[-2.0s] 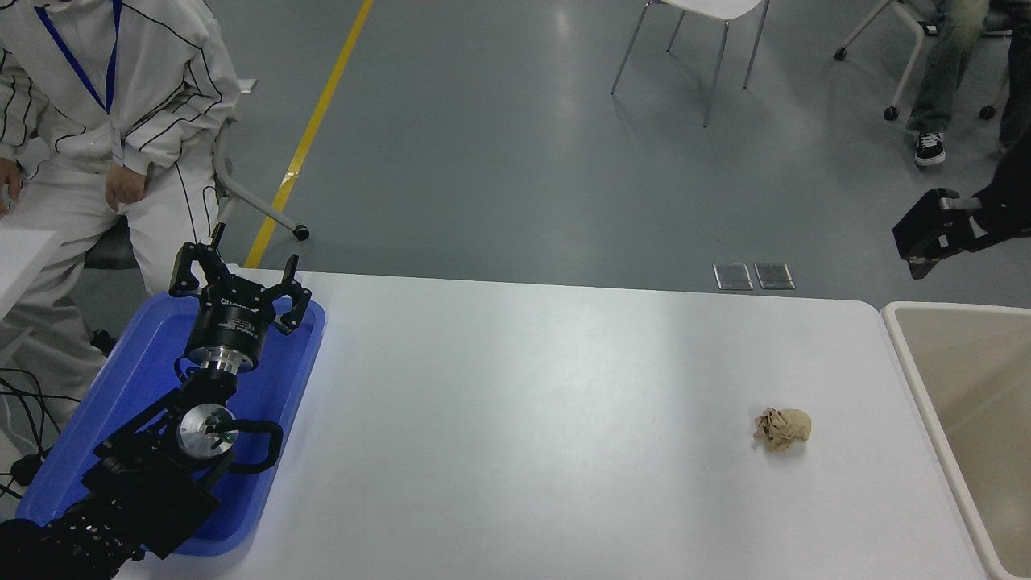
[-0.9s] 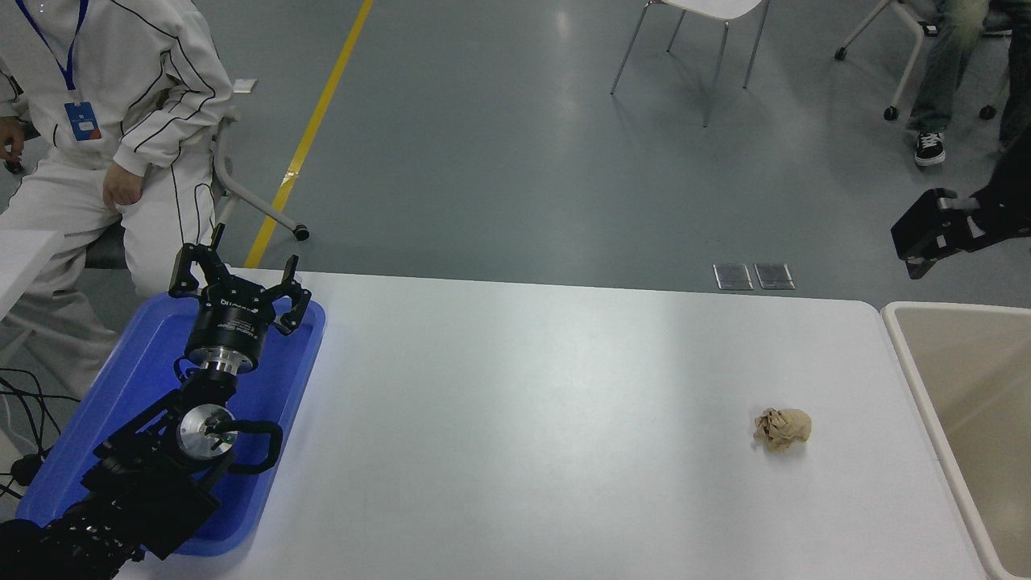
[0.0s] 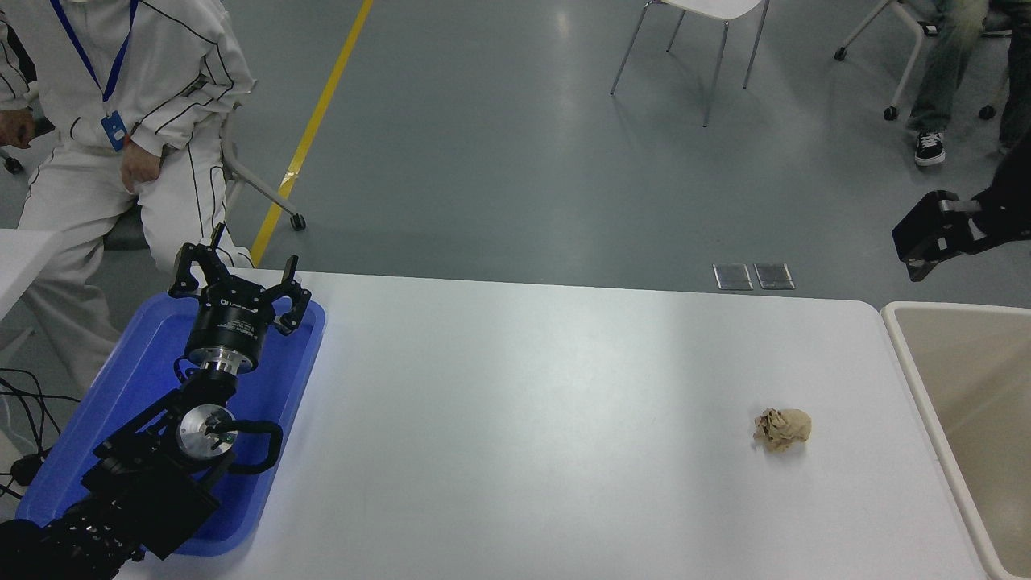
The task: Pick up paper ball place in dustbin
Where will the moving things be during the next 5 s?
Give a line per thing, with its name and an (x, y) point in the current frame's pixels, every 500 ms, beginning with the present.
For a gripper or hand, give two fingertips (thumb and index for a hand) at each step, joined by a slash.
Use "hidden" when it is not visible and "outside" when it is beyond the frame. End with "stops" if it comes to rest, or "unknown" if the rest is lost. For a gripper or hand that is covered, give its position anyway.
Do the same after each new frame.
right gripper: (917, 279)/(1029, 267) (883, 309)/(999, 302) (820, 325)/(918, 327) (787, 355)/(872, 363) (774, 375)/(852, 387) (769, 396)/(843, 410) (758, 409)/(828, 424) (758, 419)/(817, 435) (767, 427)/(803, 441) (768, 434)/(794, 445) (774, 425)/(796, 436)
human hand on the right: (122, 177)/(129, 190) (126, 171)/(134, 184) (124, 171)/(132, 184) (125, 171)/(133, 184) (125, 177)/(131, 190) (119, 189)/(125, 202) (112, 209)/(119, 221) (107, 215)/(115, 228) (104, 215)/(112, 226) (103, 209)/(112, 222) (97, 201)/(104, 214)

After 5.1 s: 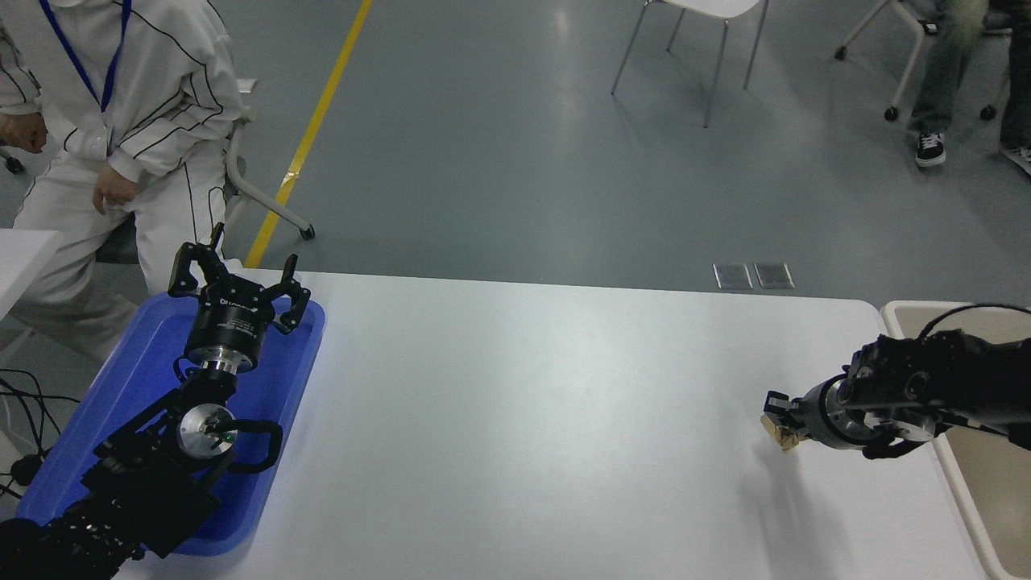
crumpled brown paper ball: (784, 429) (770, 435) (808, 374) (839, 327) (870, 314) (967, 333) hidden hidden hidden hidden hidden
right gripper: (775, 422)/(797, 433) (772, 433)/(791, 437) (813, 374)/(832, 370) (844, 328)/(865, 323) (875, 315)/(895, 310) (972, 335)/(994, 330) outside outside outside outside (1019, 500)/(1016, 452)

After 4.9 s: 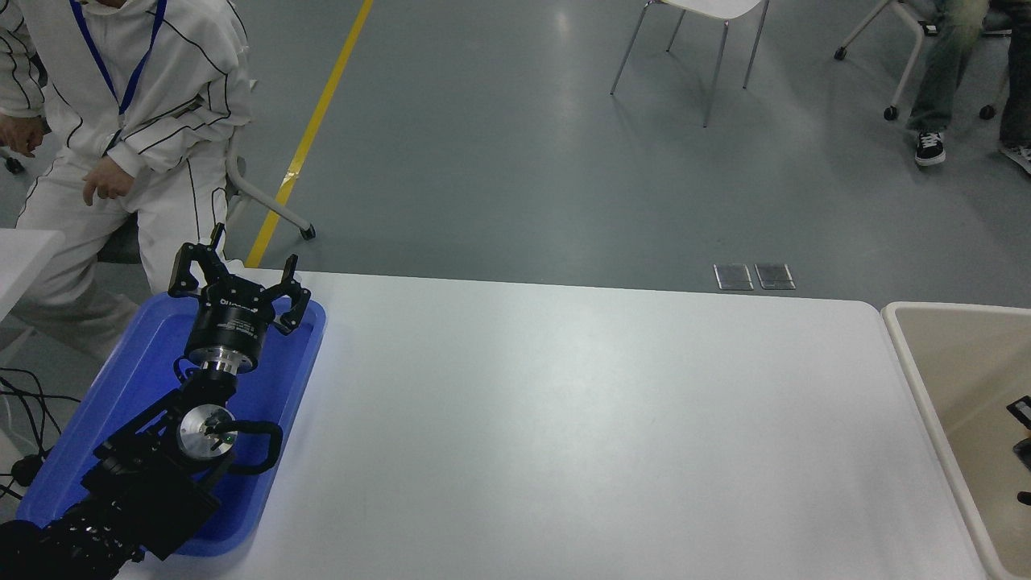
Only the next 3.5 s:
right gripper: (1020, 498)/(1016, 449) (1018, 507)/(1012, 462) (1018, 506)/(1010, 462) (1021, 483)/(1025, 440) outside (950, 345)/(986, 275) (887, 286)/(942, 229) (814, 271)/(880, 226)

